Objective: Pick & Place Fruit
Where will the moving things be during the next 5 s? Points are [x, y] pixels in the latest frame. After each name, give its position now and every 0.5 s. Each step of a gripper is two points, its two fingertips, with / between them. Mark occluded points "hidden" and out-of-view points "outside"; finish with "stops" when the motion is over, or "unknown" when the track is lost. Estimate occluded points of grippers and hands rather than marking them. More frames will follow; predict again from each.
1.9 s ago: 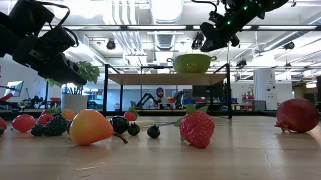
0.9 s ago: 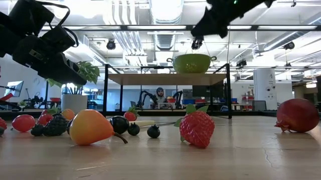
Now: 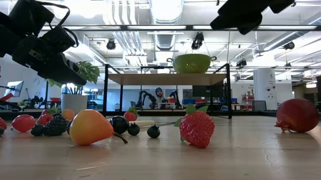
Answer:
large red strawberry: [196, 127] [196, 127] [199, 127] [206, 123] [213, 104] [221, 67] [215, 55] [204, 43] [209, 50] hidden hidden
robot's right gripper: [216, 26]/[210, 36] [196, 62]/[188, 72] [187, 141]/[182, 127] [192, 151]/[188, 139] [205, 132]/[200, 124] [214, 83]/[212, 80] [208, 63]/[209, 62] [197, 48]/[201, 49] [203, 59]/[208, 59] [201, 63]/[207, 63] [201, 63]/[207, 63]

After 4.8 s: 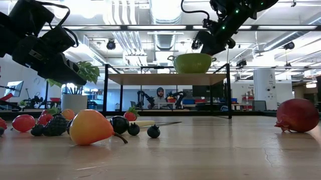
dark red pomegranate: [297, 116] [297, 116] [297, 116] [297, 116] [297, 116] [297, 116] [299, 116] [298, 116] [297, 116] [297, 116] [265, 79]
robot's right gripper: [201, 63]/[207, 63] [199, 57]/[207, 57] [208, 42]/[212, 45] [240, 21]/[236, 33] [318, 54]/[290, 67] outside/[295, 107] [309, 131]/[285, 121] [306, 145]/[286, 134] [297, 143]/[281, 134] [296, 142]/[282, 134] [260, 96]/[253, 96]

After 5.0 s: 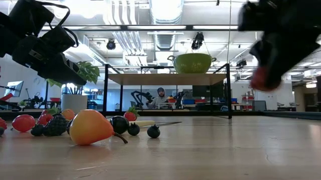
dark red pomegranate: [265, 79] [241, 70] [216, 62] [196, 55] hidden hidden hidden hidden hidden hidden hidden
robot's left gripper: [84, 84]/[84, 83] [84, 84]/[84, 83] [84, 84]/[84, 83] [84, 84]/[84, 83] [84, 84]/[84, 83] [84, 84]/[84, 83] [84, 84]/[84, 83] [84, 84]/[84, 83] [84, 84]/[84, 83] [85, 84]/[84, 84] [91, 74]/[91, 74]
robot's right gripper: [260, 96]/[253, 96] [207, 46]/[210, 52] [194, 44]/[200, 48] [196, 55]/[202, 57] [195, 48]/[200, 51] [204, 36]/[205, 38] [237, 28]/[237, 29] [257, 21]/[256, 21] [259, 19]/[258, 21] [247, 15]/[246, 17] [232, 40]/[232, 40]

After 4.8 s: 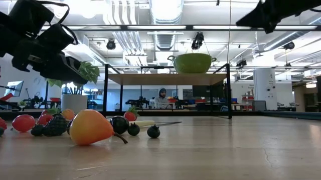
green bowl with handles: [193, 64] [193, 64] [193, 64] [193, 64] [187, 63] [183, 63] [179, 63] [176, 64] stops
robot's left gripper: [86, 82]/[86, 82] [96, 61]/[96, 61] [98, 57]/[97, 56] [98, 57]/[97, 56] [98, 57]/[97, 56] [98, 57]/[97, 56] [98, 57]/[97, 56] [98, 57]/[97, 56] [98, 57]/[97, 56] [98, 55]/[98, 55] [100, 49]/[99, 48]
robot's right gripper: [238, 32]/[238, 33] [230, 59]/[230, 59] [219, 71]/[219, 71] [214, 71]/[214, 71] [208, 69]/[208, 69] [201, 75]/[201, 75] [201, 71]/[201, 71] [196, 75]/[196, 75] [210, 63]/[210, 63] [238, 40]/[238, 40] [251, 20]/[251, 20]

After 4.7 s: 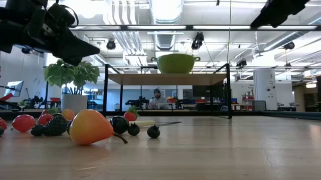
red cherry with stem: [130, 117] [130, 117] [130, 117] [130, 117] [130, 117] [130, 117] [130, 117] [130, 117] [130, 117] [132, 117] [152, 89]
robot's left gripper: [99, 52]/[99, 51] [100, 47]/[100, 47] [100, 47]/[100, 47] [98, 23]/[96, 20] outside [115, 40]/[105, 35] [117, 89]/[112, 94] [117, 111]/[113, 117] [115, 116]/[114, 119] [114, 118]/[114, 119] [132, 96]/[132, 96]
robot's right gripper: [252, 35]/[252, 35] [257, 32]/[257, 32] [273, 23]/[273, 23] stops

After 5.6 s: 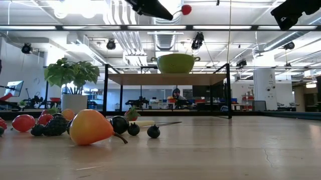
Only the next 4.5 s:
red cherry with stem: [186, 10] [170, 37] [169, 52] [168, 54] hidden hidden hidden hidden hidden hidden
robot's left gripper: [171, 19]/[172, 19] [160, 40]/[160, 40] [159, 54]/[159, 54] [159, 56]/[159, 56] [158, 58]/[159, 58] [162, 46]/[163, 45] [152, 50]/[150, 47] [136, 79]/[131, 79] [139, 95]/[135, 97] [140, 98]/[137, 101]

